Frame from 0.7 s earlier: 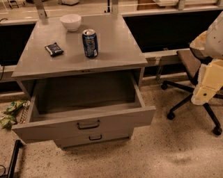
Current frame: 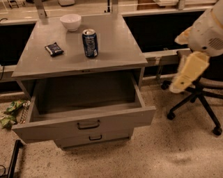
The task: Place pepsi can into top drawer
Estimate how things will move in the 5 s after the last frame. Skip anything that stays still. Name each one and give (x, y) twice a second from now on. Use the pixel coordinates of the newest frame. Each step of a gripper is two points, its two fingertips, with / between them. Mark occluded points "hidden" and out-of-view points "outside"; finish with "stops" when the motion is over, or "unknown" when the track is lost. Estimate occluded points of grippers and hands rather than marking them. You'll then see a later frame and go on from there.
blue Pepsi can: (90, 43) (90, 43) (90, 43) (90, 43) (90, 43) (90, 43) (90, 43) (94, 46) (97, 48) (101, 53) (102, 65)
robot gripper with yellow fingers: (173, 90)/(176, 40) (145, 74)/(156, 34) (116, 57)/(136, 28) (108, 57)/(129, 30) (98, 54)/(120, 30) (89, 50)/(109, 31) (83, 46)/(98, 31) (87, 47)/(100, 34) (91, 48)/(102, 37) (95, 52)/(105, 41) (95, 64)/(106, 53)

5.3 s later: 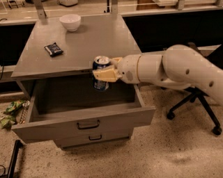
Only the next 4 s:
blue Pepsi can: (101, 74) (98, 89) (94, 91) (88, 96) (85, 98) (82, 99) (79, 104) (77, 97) (75, 91)
robot gripper with yellow fingers: (94, 73)/(105, 61) (91, 89)/(101, 77) (87, 91)/(97, 79) (82, 97)/(91, 86) (79, 99)/(87, 88) (76, 102)/(84, 86) (75, 111)/(83, 87) (83, 106)/(100, 74) (92, 102)/(117, 61)

